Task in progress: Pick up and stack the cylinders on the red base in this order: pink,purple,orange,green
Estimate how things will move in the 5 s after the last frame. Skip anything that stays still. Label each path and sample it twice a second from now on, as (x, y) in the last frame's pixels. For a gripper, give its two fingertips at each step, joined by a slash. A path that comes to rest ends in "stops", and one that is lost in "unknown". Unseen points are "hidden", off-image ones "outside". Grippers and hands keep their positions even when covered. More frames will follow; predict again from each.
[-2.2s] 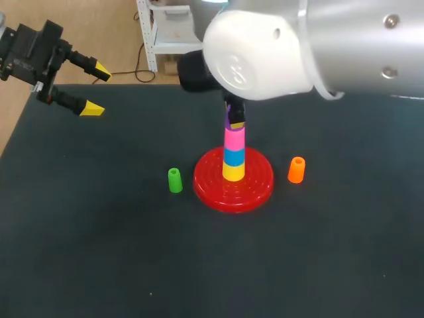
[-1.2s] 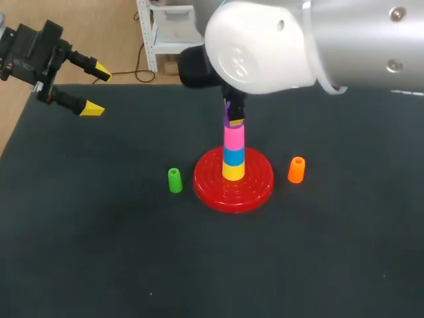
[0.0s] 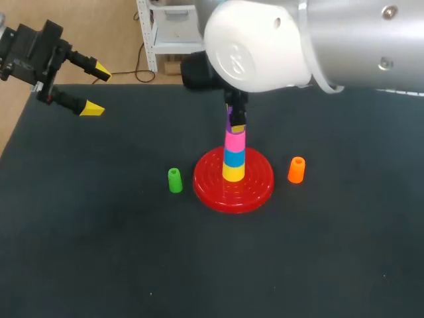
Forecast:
robot's right gripper: (237, 128)/(234, 115) (235, 129)/(232, 116) (235, 131)/(229, 102) (260, 125)/(257, 92) (292, 157)/(296, 124) (299, 174)/(304, 143) (299, 176)/(307, 147) (296, 187)/(308, 158) (293, 184)/(306, 156) (293, 180)/(306, 153) (297, 172)/(304, 157)

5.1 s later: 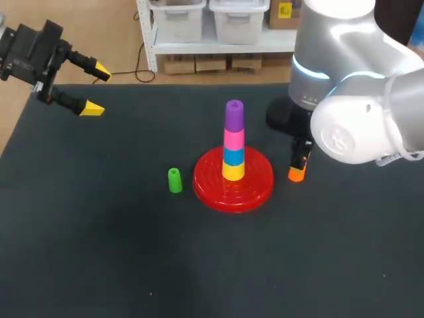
orange cylinder: (298, 169) (292, 167) (284, 111) (266, 91) (248, 87) (239, 91) (236, 93) (235, 93) (235, 93) (235, 94) (237, 97)
robot's right gripper: (298, 170)/(303, 159) (293, 167)/(297, 158) (286, 112)/(286, 100) (274, 74)/(272, 59) (251, 89)/(248, 75) (243, 92)/(240, 79) (240, 95)/(236, 82) (240, 99)/(236, 86) (239, 97)/(236, 85) (239, 96)/(235, 84) (239, 99)/(236, 87)

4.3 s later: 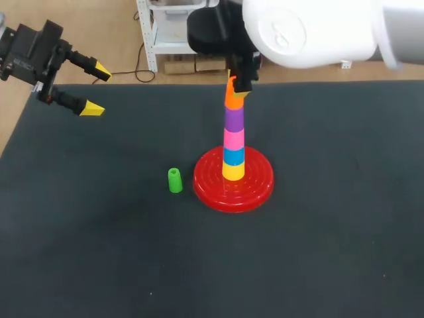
robot's right gripper: (238, 94)/(235, 81) (238, 99)/(235, 86) (240, 100)/(237, 88) (238, 99)/(235, 88) (237, 106)/(231, 86) (231, 105)/(219, 68) (213, 129)/(196, 92) (195, 157)/(181, 122) (191, 176)/(180, 142) (181, 181)/(172, 149) (181, 185)/(173, 154)

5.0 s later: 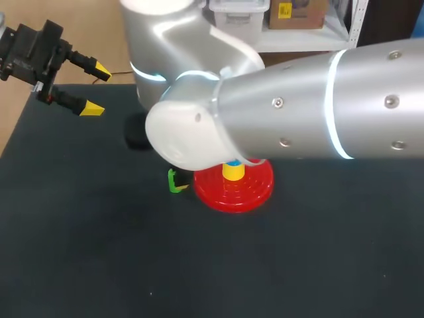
green cylinder: (175, 180) (175, 180) (175, 180) (175, 180) (175, 180) (175, 178) (175, 163) (180, 114) (198, 72) (223, 54) (235, 65)
robot's right gripper: (181, 185)/(173, 154) (180, 188)/(173, 157) (178, 191)/(171, 161) (177, 190)/(172, 161) (178, 189)/(172, 163) (177, 180)/(175, 172) (174, 165)/(172, 156) (179, 112)/(176, 102) (205, 65)/(200, 55) (226, 52)/(221, 42) (239, 64)/(234, 55)

